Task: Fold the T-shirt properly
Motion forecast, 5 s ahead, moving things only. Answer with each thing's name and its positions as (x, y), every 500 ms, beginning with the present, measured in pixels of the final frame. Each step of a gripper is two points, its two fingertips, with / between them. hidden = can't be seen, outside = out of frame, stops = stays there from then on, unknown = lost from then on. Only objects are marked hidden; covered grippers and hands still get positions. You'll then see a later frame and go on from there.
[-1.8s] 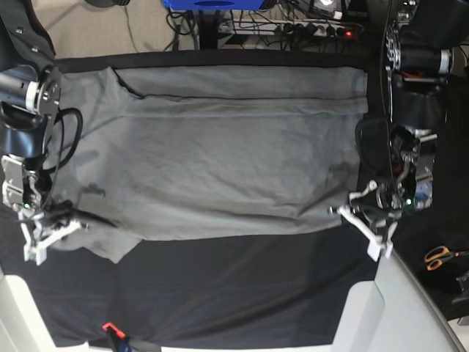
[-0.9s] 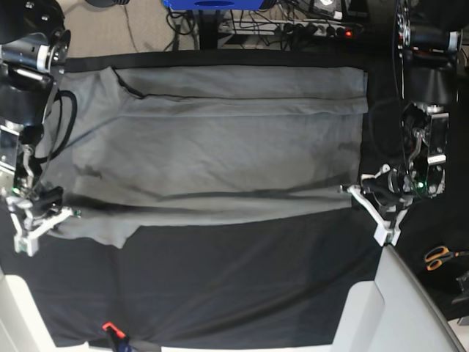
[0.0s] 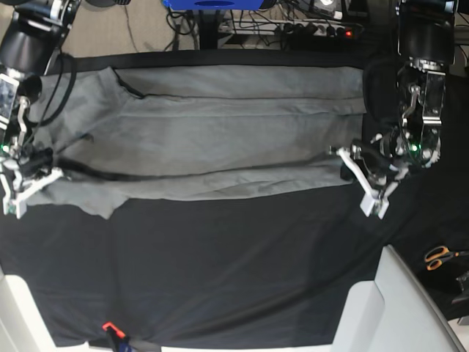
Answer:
grey T-shirt: (187, 134) (187, 127) (187, 125) stops
robot's left gripper: (344, 176)/(343, 176) (360, 159)/(359, 159) (358, 155)/(357, 155) (356, 138)/(354, 137) (353, 138)/(352, 138) (357, 139)/(356, 138) (357, 138)/(356, 138) (357, 135)/(356, 135) (386, 154)/(356, 148) (430, 137)/(399, 134) (428, 128)/(397, 125)
robot's right gripper: (43, 191)/(43, 191) (44, 171)/(44, 171) (44, 157)/(43, 157) (48, 149)/(47, 149) (54, 136)/(54, 136) (52, 137)/(51, 137) (49, 133)/(48, 132) (50, 131)/(46, 130) (38, 169)/(12, 159) (115, 178)/(87, 180) (116, 179)/(90, 179)

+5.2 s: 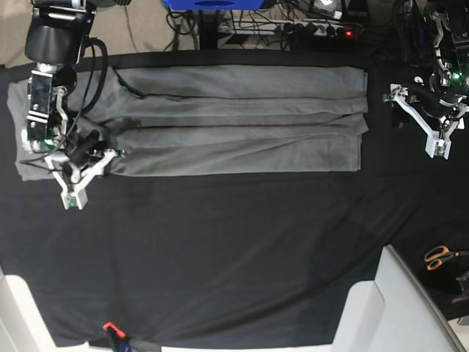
robot's right gripper: (107, 178)/(98, 178) (100, 180)/(98, 181) (101, 152)/(98, 152) (107, 180)/(97, 180) (111, 176)/(90, 175) (103, 175)/(102, 175) (95, 174)/(94, 174) (97, 172)/(93, 172) (102, 160)/(101, 160) (99, 143)/(97, 143) (74, 136)/(50, 125)

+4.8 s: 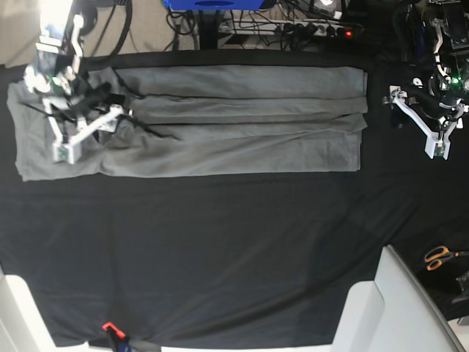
grey T-shirt: (187, 121) (187, 121) (187, 121) (187, 121) (187, 121) (185, 121) (178, 122) (155, 122) (141, 122) (133, 122) (131, 122)
robot's left gripper: (426, 127)/(395, 125) (400, 131)/(372, 127) (402, 123)/(369, 119) (366, 123)/(336, 121) (358, 126)/(334, 128) (341, 125)/(339, 126) (312, 132)/(309, 131) (249, 135)/(245, 133) (196, 142)/(193, 139) (166, 132)/(163, 129) (164, 134)/(161, 132)
robot's right gripper: (107, 134)/(82, 128) (71, 129)/(47, 118) (73, 125)/(49, 115) (75, 117)/(51, 108) (75, 118)/(51, 109) (75, 118)/(51, 109) (75, 122)/(51, 112) (75, 122)/(51, 113) (75, 122)/(51, 113) (74, 125)/(51, 115) (74, 126)/(51, 117)

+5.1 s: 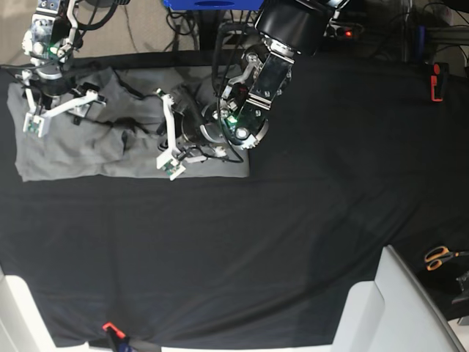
robot's left gripper: (164, 134)/(161, 131) (187, 189)/(150, 149) (380, 148)/(342, 128) (415, 89)/(415, 89) (410, 86)/(409, 86) (410, 87)/(409, 87) (409, 87)/(409, 87) (406, 86)/(406, 86) (400, 87)/(400, 87) (398, 81)/(398, 81) (398, 81)/(397, 81)
robot's right gripper: (74, 126)/(51, 117) (116, 132)/(88, 127) (179, 100)/(152, 99) (191, 97)/(165, 98) (184, 103)/(173, 103) (179, 98)/(178, 98) (147, 102)/(146, 102) (137, 98)/(135, 98) (139, 93)/(126, 88) (179, 116)/(179, 116) (140, 110)/(140, 110)

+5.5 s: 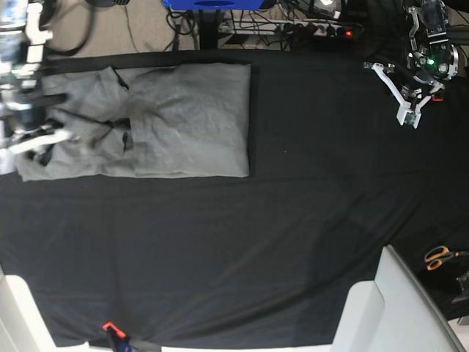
grey T-shirt: (133, 122) (133, 122) (133, 122) (133, 122) (133, 122) (136, 122) (136, 122) (137, 124) (151, 124) (162, 124) (168, 124)
robot's right gripper: (47, 169)/(37, 164) outside (12, 142)/(2, 122) (28, 142)/(14, 125) (45, 134)/(34, 123) (48, 123)/(44, 121) (48, 131)/(46, 130) (45, 157)/(42, 156) (112, 142)/(108, 142) (166, 133)/(163, 134) (185, 127)/(182, 129)

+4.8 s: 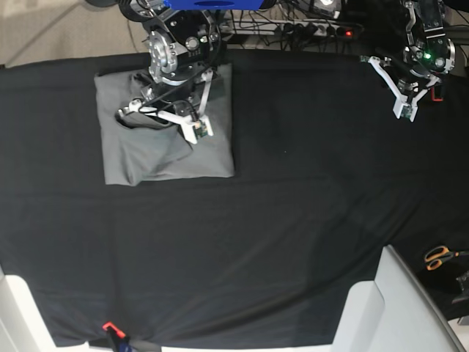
grey T-shirt: (166, 124) (169, 125) (173, 128) (173, 127) (174, 125) stops
robot's left gripper: (385, 85)/(385, 85) (385, 86)/(384, 86) (385, 86)/(385, 86) (373, 86)/(373, 86) (374, 86)/(374, 86) (374, 85)/(374, 85) (374, 87)/(374, 87) (374, 92)/(374, 92) stops
robot's right gripper: (177, 125)/(174, 126) (192, 134)/(189, 135) (200, 149)/(197, 151) (199, 143)/(196, 145) (198, 134)/(196, 136) (203, 135)/(198, 137) (231, 114)/(211, 131) (183, 152)/(163, 170) (139, 128)/(138, 129) (167, 126)/(167, 126) (191, 162)/(190, 162)

